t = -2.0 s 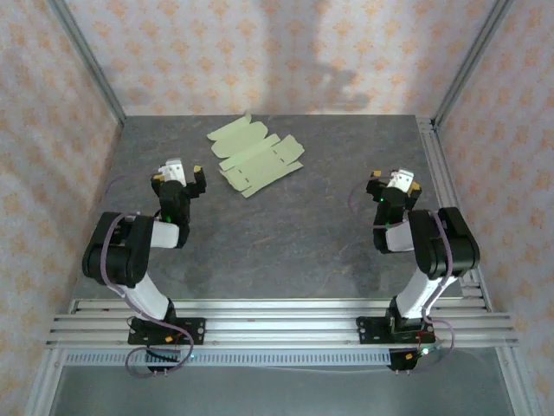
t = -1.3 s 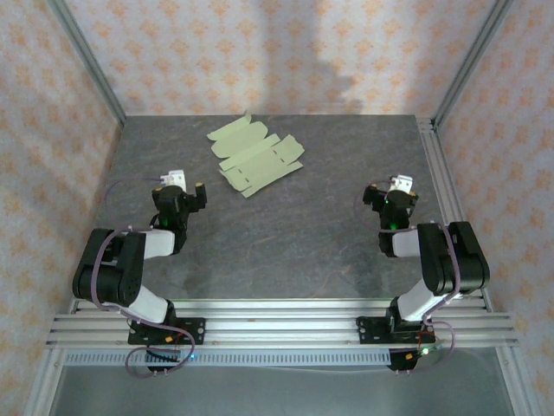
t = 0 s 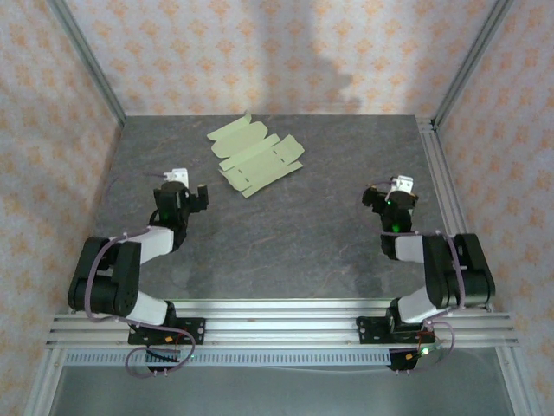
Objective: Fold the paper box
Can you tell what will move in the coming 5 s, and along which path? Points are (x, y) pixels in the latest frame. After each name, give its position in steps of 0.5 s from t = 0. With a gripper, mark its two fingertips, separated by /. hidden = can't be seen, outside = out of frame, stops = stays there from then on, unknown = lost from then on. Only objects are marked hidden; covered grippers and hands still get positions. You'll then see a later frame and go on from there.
light green paper box: (256, 157) (256, 157) (256, 157) (256, 157) (252, 157) (268, 174) (280, 186) (282, 188) (282, 188) (279, 187) (266, 207)
robot's left gripper: (168, 188)/(199, 187) (189, 165)/(220, 158) (208, 180)/(230, 167) (224, 187)/(233, 180) (231, 185)/(231, 185) (247, 202)/(247, 202) (258, 218)/(270, 204) (225, 195)/(251, 178) (220, 184)/(249, 175) (218, 191)/(247, 182) (217, 188)/(247, 183)
robot's right gripper: (374, 186)/(403, 192) (348, 175)/(379, 174) (318, 190)/(347, 181) (319, 189)/(348, 181) (319, 189)/(348, 181) (315, 190)/(343, 182) (330, 179)/(357, 187) (329, 196)/(341, 208) (313, 205)/(321, 214) (307, 206)/(307, 206) (306, 206)/(306, 206)

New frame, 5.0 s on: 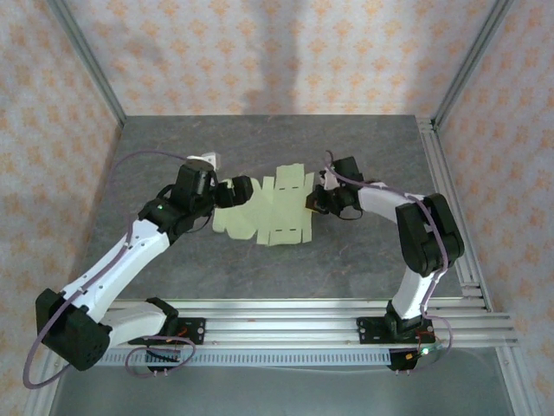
light green paper box: (266, 207) (270, 218) (274, 228) (274, 226) (275, 226) (275, 226) (275, 226) (275, 226) (275, 225) (274, 222) (273, 218)
robot's left gripper: (217, 189)/(247, 184) (225, 197)/(254, 192) (246, 214)/(268, 208) (253, 221)/(265, 217) (253, 221)/(265, 217) (253, 220)/(266, 216) (253, 220)/(266, 216) (254, 220)/(266, 216) (255, 220)/(269, 216) (246, 209)/(265, 203) (228, 206)/(253, 196)
robot's right gripper: (306, 206)/(306, 206) (307, 214)/(315, 213) (314, 205)/(332, 205) (315, 205)/(328, 208) (313, 209)/(320, 210) (314, 213)/(317, 213) (316, 216)/(320, 216) (316, 218)/(320, 218) (318, 219)/(318, 219) (319, 212)/(319, 212) (311, 204)/(311, 204)

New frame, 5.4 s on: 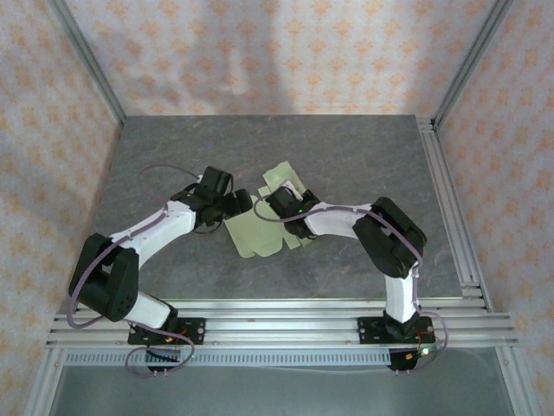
robot's left gripper: (221, 213)/(246, 203) (218, 211)/(246, 201) (228, 194)/(254, 190) (244, 188)/(261, 189) (251, 193)/(266, 193) (256, 193)/(271, 194) (262, 205)/(275, 206) (265, 204)/(273, 204) (265, 204)/(268, 205) (264, 206)/(270, 207) (248, 176)/(275, 175)

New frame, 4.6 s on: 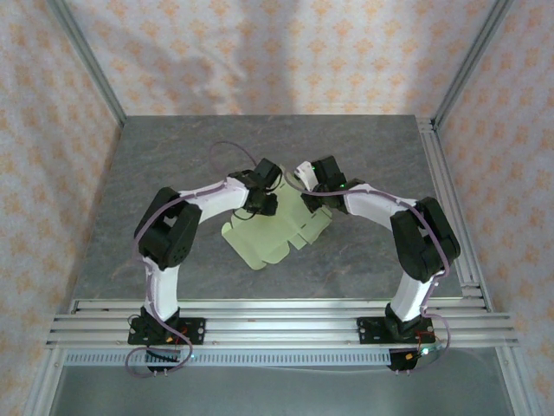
light green paper box: (276, 218) (273, 219) (271, 225) (271, 228) (272, 230) (273, 232) (274, 233) (273, 231) (271, 228) (273, 230) (274, 231)
robot's left gripper: (263, 207)/(271, 208) (245, 173)/(274, 171) (257, 154)/(283, 153) (270, 166)/(291, 165) (270, 178)/(288, 178) (272, 185)/(286, 184) (273, 189)/(286, 186) (271, 184)/(286, 183) (271, 181)/(288, 181) (273, 190)/(287, 189) (274, 191)/(289, 190)
robot's right gripper: (308, 194)/(308, 194) (307, 193)/(307, 193) (301, 198)/(302, 198) stops

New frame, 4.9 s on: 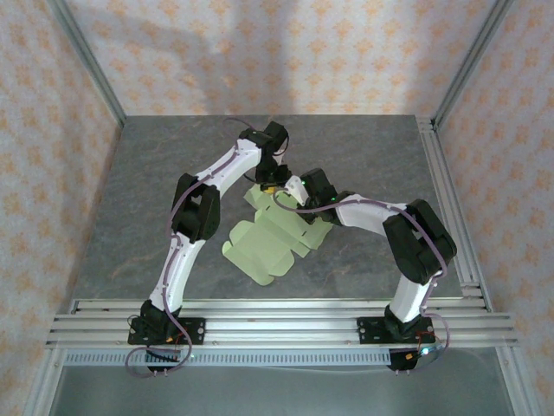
light green paper box: (275, 231) (271, 229) (271, 229) (273, 229) (273, 226) (271, 224) stops
robot's left gripper: (276, 191)/(288, 190) (277, 189)/(291, 188) (281, 189)/(288, 188) (279, 190)/(288, 187) (284, 189)/(291, 184) (283, 189)/(293, 183) (257, 185)/(283, 173) (243, 171)/(273, 162) (233, 177)/(263, 172) (218, 175)/(248, 171) (219, 175)/(247, 170)
robot's right gripper: (302, 203)/(302, 203) (301, 200)/(301, 200) (301, 200)/(301, 200) (303, 196)/(303, 196) (303, 194)/(303, 194) (302, 195)/(302, 194) (296, 183)/(297, 183) (301, 189)/(303, 187) (299, 199)/(310, 189) (308, 198)/(321, 192) (305, 201)/(312, 199)

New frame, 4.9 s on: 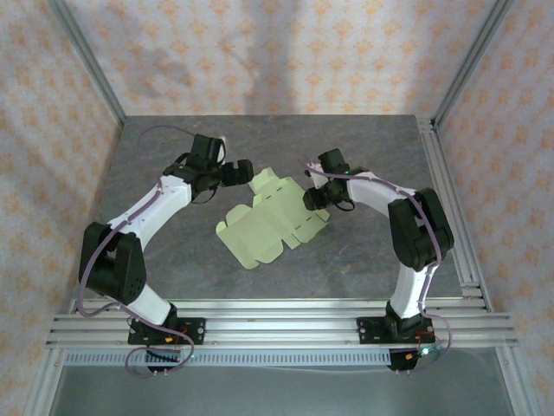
light green paper box: (272, 219) (267, 221) (265, 221) (264, 222) (264, 222) (268, 219) (273, 217) (276, 215) (281, 215) stops
robot's left gripper: (219, 175)/(248, 171) (213, 180)/(241, 174) (213, 178)/(241, 173) (213, 179)/(241, 173) (213, 179)/(240, 173) (204, 170)/(231, 164) (207, 168)/(233, 162) (204, 159)/(230, 154) (217, 157)/(236, 159) (227, 163)/(244, 165) (235, 174)/(251, 174)
robot's right gripper: (308, 204)/(316, 200) (301, 203)/(307, 201) (300, 207)/(305, 205) (298, 209)/(301, 207) (300, 208)/(300, 208) (303, 197)/(303, 197) (305, 191)/(305, 191) (304, 186)/(305, 186) stops

